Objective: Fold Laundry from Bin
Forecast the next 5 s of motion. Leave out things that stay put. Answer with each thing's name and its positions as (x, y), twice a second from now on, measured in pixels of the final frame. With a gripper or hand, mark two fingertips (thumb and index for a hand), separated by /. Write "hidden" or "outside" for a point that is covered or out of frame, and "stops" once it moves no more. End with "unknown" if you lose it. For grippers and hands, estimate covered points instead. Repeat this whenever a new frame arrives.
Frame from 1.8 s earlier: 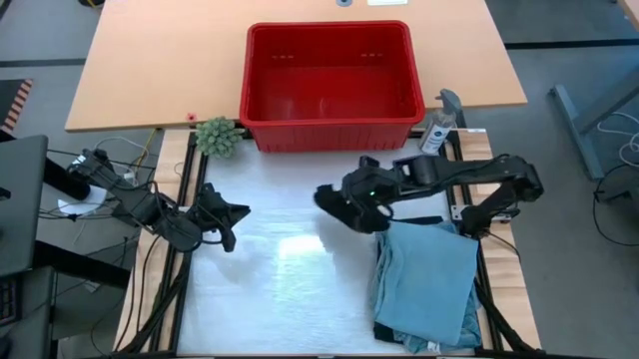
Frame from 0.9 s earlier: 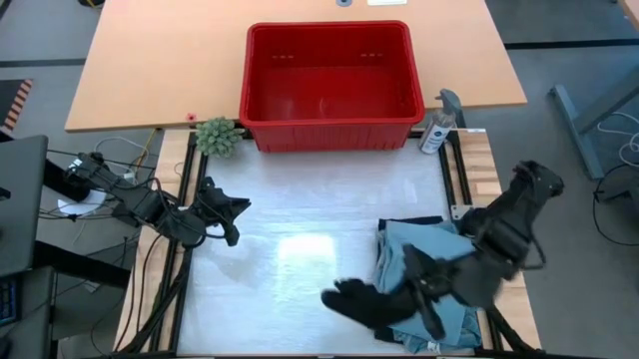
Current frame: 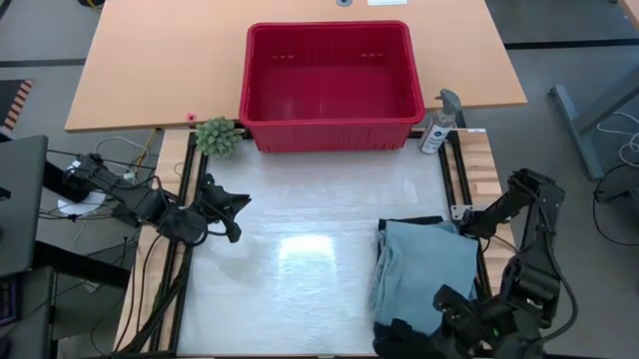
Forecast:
black Puma boxer briefs: (409, 344) (415, 311) (412, 284) (412, 283) (412, 282) stops
robot's left gripper: (251, 197)/(252, 198) (250, 189)/(251, 191) (250, 186)/(251, 188) (258, 192)/(259, 194) (326, 210)/(325, 212) (374, 256)/(372, 258) (389, 273)/(387, 276) (389, 272)/(387, 274) (390, 262)/(388, 264) (388, 228)/(387, 229) (376, 231)/(376, 231)
robot's right gripper: (425, 350)/(425, 349) (418, 289)/(418, 289) (420, 257)/(420, 256) (416, 258)/(424, 247) (437, 271)/(447, 260) (449, 278)/(460, 269) (438, 273)/(448, 265) (452, 265)/(453, 264) (461, 271)/(463, 270) (458, 271)/(464, 269) (444, 269)/(455, 265)

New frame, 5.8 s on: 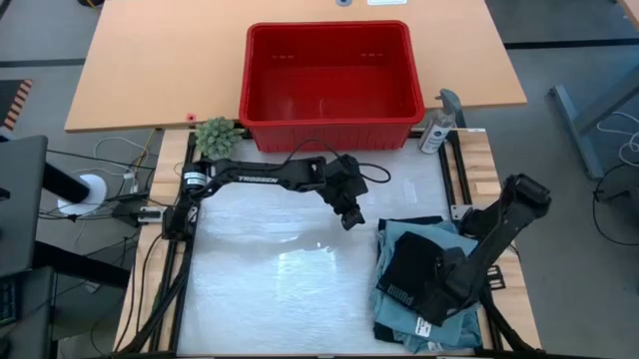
black Puma boxer briefs: (415, 278) (401, 285) (348, 243) (336, 235) stops
folded light blue shirt: (425, 281) (397, 287) (348, 248) (338, 240) stops
folded blue denim garment: (428, 289) (401, 295) (357, 255) (348, 244) stops
folded dark garment: (412, 278) (387, 284) (338, 250) (330, 244) stops
robot's left gripper: (365, 222)/(365, 222) (356, 224)/(356, 224) (323, 191)/(323, 191) (264, 135)/(264, 135) (256, 162)/(260, 171) (275, 207)/(280, 208) (275, 243)/(283, 242) (294, 255)/(300, 252) (292, 255)/(298, 258) (296, 261)/(301, 260) (307, 274)/(310, 270)
robot's right gripper: (468, 284)/(469, 284) (434, 299)/(434, 299) (387, 251)/(387, 251) (369, 211)/(371, 209) (392, 194)/(403, 184) (381, 203)/(390, 196) (380, 202)/(387, 197) (369, 213)/(376, 208) (364, 216)/(372, 214) (379, 203)/(382, 201) (374, 194)/(379, 191)

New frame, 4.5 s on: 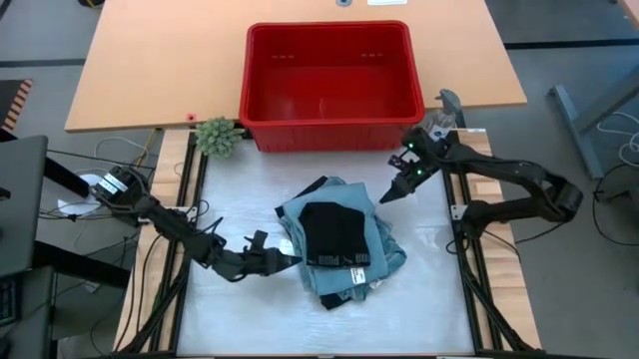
black Puma boxer briefs: (334, 234) (334, 234) (334, 234) (335, 234) (335, 236) (335, 237) (334, 238) (334, 237) (334, 230) (334, 223) (334, 219)
folded light blue shirt: (336, 238) (336, 238) (336, 238) (336, 238) (336, 239) (336, 240) (337, 240) (337, 239) (339, 233) (339, 227) (339, 223)
folded dark garment: (329, 242) (329, 242) (329, 242) (329, 242) (329, 243) (329, 245) (329, 245) (329, 244) (331, 238) (332, 232) (332, 228)
robot's left gripper: (296, 261)/(301, 260) (307, 274)/(310, 270) (284, 246)/(296, 242) (291, 237)/(301, 235) (298, 242)/(304, 241) (302, 248)/(310, 245) (294, 248)/(305, 243) (293, 252)/(306, 245) (294, 246)/(307, 239) (295, 233)/(308, 225) (300, 223)/(307, 218)
robot's right gripper: (379, 203)/(382, 201) (374, 194)/(379, 191) (376, 186)/(381, 183) (376, 186)/(381, 183) (375, 189)/(381, 186) (375, 190)/(381, 187) (375, 190)/(381, 187) (375, 190)/(381, 186) (375, 206)/(383, 202) (361, 216)/(368, 213) (356, 216)/(358, 216)

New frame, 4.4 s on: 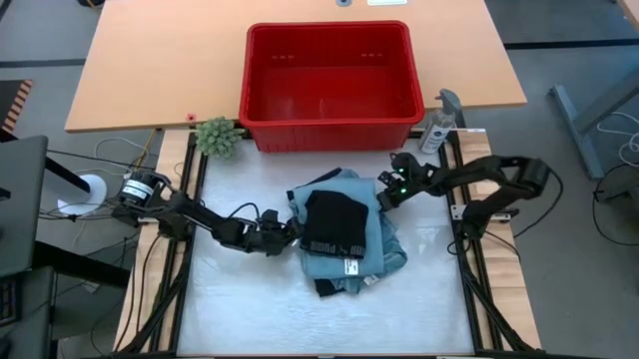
black Puma boxer briefs: (334, 224) (334, 220) (334, 215) (334, 209) (334, 199) (334, 189) (332, 169) (325, 134) (319, 98) (323, 48) (316, 25)
folded light blue shirt: (339, 228) (339, 224) (339, 219) (339, 213) (340, 204) (341, 194) (339, 174) (331, 139) (324, 103) (329, 56) (321, 37)
folded blue denim garment: (350, 235) (350, 231) (350, 228) (350, 223) (351, 214) (352, 206) (349, 187) (341, 153) (332, 119) (333, 76) (326, 54)
folded dark garment: (332, 232) (332, 228) (332, 225) (332, 220) (332, 211) (332, 203) (329, 184) (321, 149) (312, 115) (316, 69) (312, 43)
hand on the right: outside outside outside outside outside outside outside outside outside (401, 350)/(410, 340) (371, 293)/(380, 282)
robot's left gripper: (294, 235)/(308, 227) (298, 225)/(308, 218) (306, 215)/(308, 213) (313, 213)/(315, 211) (315, 205)/(317, 203) (318, 193)/(319, 191) (314, 177)/(315, 174) (310, 142)/(311, 139) (296, 99)/(296, 97) (297, 52)/(298, 50) (302, 26)/(303, 24)
robot's right gripper: (366, 214)/(374, 212) (355, 217)/(357, 217) (355, 209)/(357, 209) (356, 205)/(358, 205) (356, 197)/(357, 198) (352, 186)/(354, 186) (349, 171)/(351, 171) (349, 145)/(350, 145) (332, 106)/(333, 107) (335, 60)/(336, 61) (331, 36)/(332, 38)

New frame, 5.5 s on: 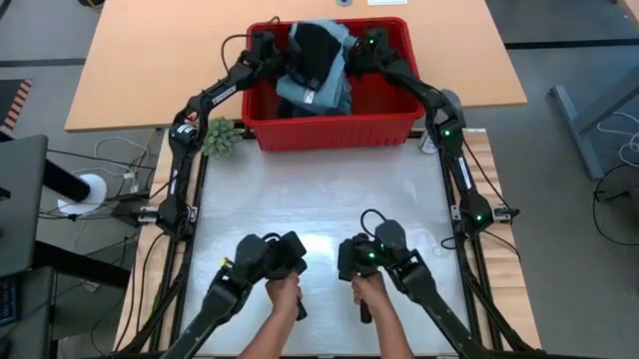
black Puma boxer briefs: (315, 56) (318, 62) (321, 69) (321, 73) (320, 75) (320, 76) stops
folded light blue shirt: (316, 65) (319, 71) (323, 77) (325, 81) stops
folded blue denim garment: (318, 78) (323, 81) (328, 85) stops
folded dark garment: (310, 77) (314, 81) (319, 85) stops
hand on the left: (296, 272)/(288, 266) (295, 270)/(282, 264) (294, 267)/(277, 262) (293, 262)/(272, 257) (293, 268)/(275, 260) (298, 286)/(286, 274) (301, 285)/(291, 277) (298, 289)/(290, 280) (297, 286)/(288, 276) outside outside
hand on the right: (354, 276)/(363, 267) (364, 271)/(378, 263) (373, 266)/(392, 260) (382, 262)/(405, 256) (389, 267)/(408, 260) (383, 276)/(394, 268) (367, 276)/(377, 268) (373, 278)/(383, 270) (402, 279)/(412, 270) outside outside
robot's left gripper: (303, 57)/(304, 55) (303, 82)/(305, 80) (297, 83)/(306, 77) (296, 64)/(304, 58) (298, 26)/(305, 21) (324, 31)/(325, 31) (322, 67)/(322, 67) (318, 87)/(318, 87) (327, 33)/(327, 33) (306, 11)/(306, 11) (258, 31)/(258, 31)
robot's right gripper: (324, 63)/(325, 65) (337, 81)/(340, 82) (347, 76)/(357, 82) (355, 62)/(365, 68) (365, 37)/(375, 42) (348, 37)/(348, 37) (337, 69)/(337, 69) (338, 79)/(338, 79) (363, 26)/(363, 26) (402, 48)/(402, 48) (442, 129)/(442, 128)

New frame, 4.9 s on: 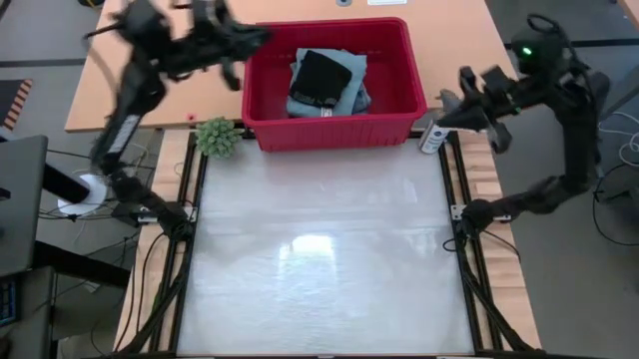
robot's left gripper: (278, 31)/(278, 31) (224, 88)/(224, 88) (230, 137)/(230, 137) (257, 177)/(257, 177) (231, 175)/(231, 175) (233, 174)/(233, 174) (230, 169)/(230, 169) (222, 160)/(222, 160) stops
robot's right gripper: (432, 124)/(432, 122) (457, 153)/(456, 151) (444, 183)/(443, 183) (437, 199)/(437, 198) (436, 211)/(435, 210) (439, 211)/(438, 210) (444, 210)/(443, 207) (452, 216)/(450, 213) (430, 244)/(428, 243) (397, 245)/(394, 244) (398, 239)/(395, 239)

